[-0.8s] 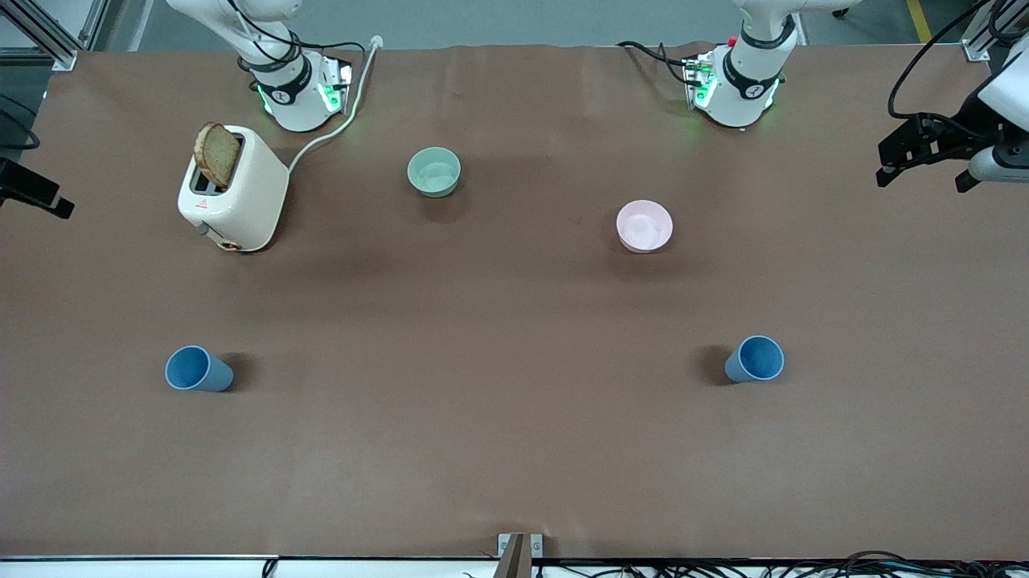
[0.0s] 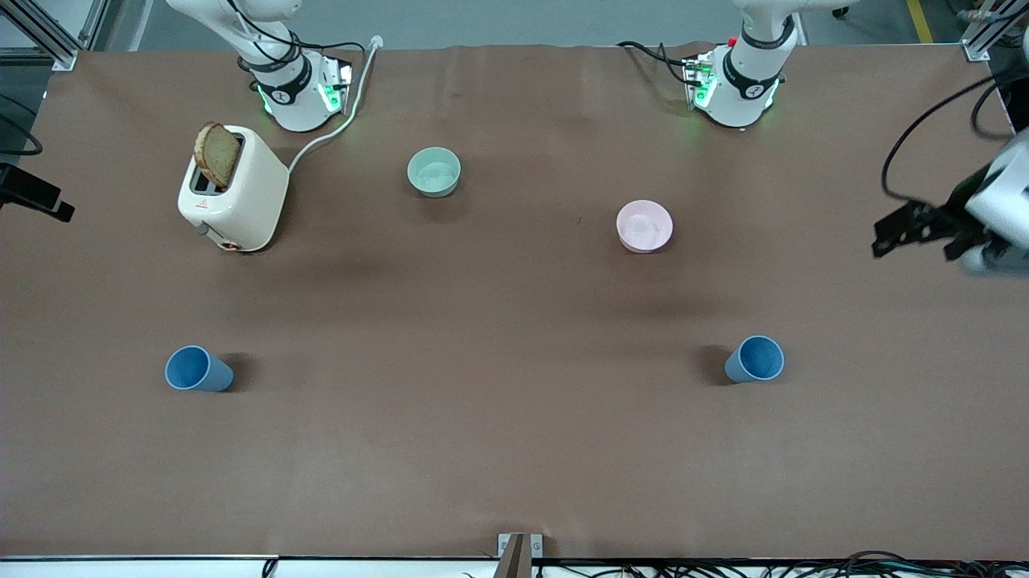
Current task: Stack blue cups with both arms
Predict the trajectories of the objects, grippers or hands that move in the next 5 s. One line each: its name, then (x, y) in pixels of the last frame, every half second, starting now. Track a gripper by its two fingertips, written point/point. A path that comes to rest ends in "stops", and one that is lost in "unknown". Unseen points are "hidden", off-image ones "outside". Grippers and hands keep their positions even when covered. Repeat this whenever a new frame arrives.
blue cup: (199, 369) (199, 369) (199, 369) (199, 369) (199, 369) (199, 370) (198, 372) (304, 346) (433, 301) (503, 270) (524, 273)
blue cup: (754, 360) (754, 360) (754, 360) (742, 357) (668, 343) (601, 324) (544, 298) (528, 290) stops
robot's left gripper: (881, 248)/(947, 250) (803, 341)/(854, 342) (766, 351)/(803, 351) (767, 352)/(776, 352) (740, 358)/(743, 358) (588, 302)/(590, 301) (542, 279)/(544, 279) (531, 289)/(551, 282) (631, 326)/(678, 304) (816, 286)/(878, 265) (897, 212)/(972, 203)
robot's right gripper: (5, 205)/(70, 215) (8, 211)/(73, 220) (35, 312)/(92, 318) (128, 365)/(174, 368) (148, 370)/(191, 372) (171, 372)/(180, 373) (163, 376)/(165, 376) (278, 349)/(280, 350) (410, 301)/(412, 302) (481, 263)/(484, 264) (496, 271)/(499, 272)

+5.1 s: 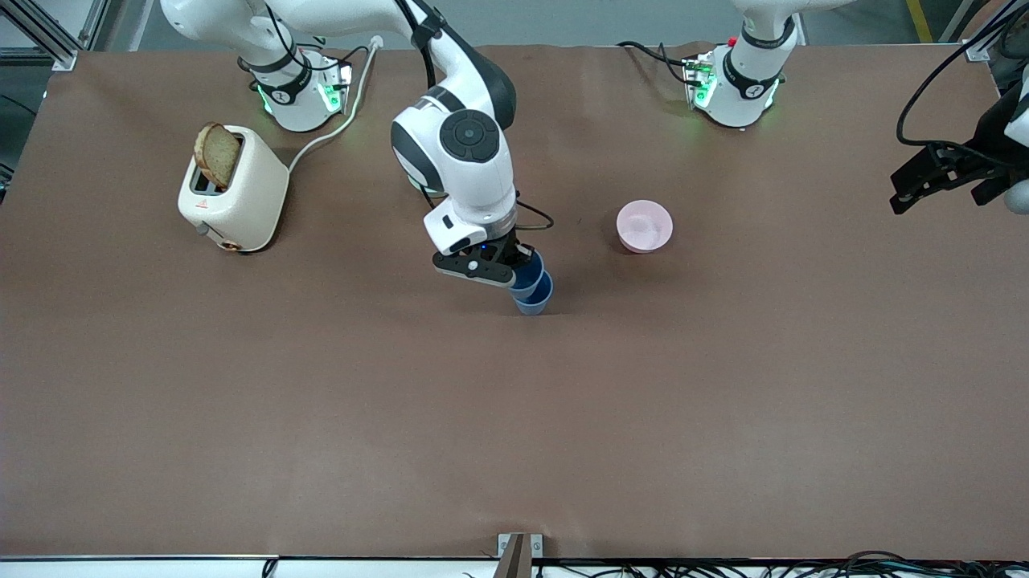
robot's left gripper: (897, 208)/(972, 199) (884, 185)/(955, 182) (874, 178)/(945, 177) stops
robot's right gripper: (498, 271)/(500, 271) (500, 276)/(502, 276) (502, 277)/(505, 278) (505, 276)/(507, 277) (514, 266)/(516, 267) (512, 269)/(514, 270) (504, 270)/(520, 273) (448, 281)/(495, 296) (207, 281)/(260, 306) outside/(64, 246) outside/(51, 230)

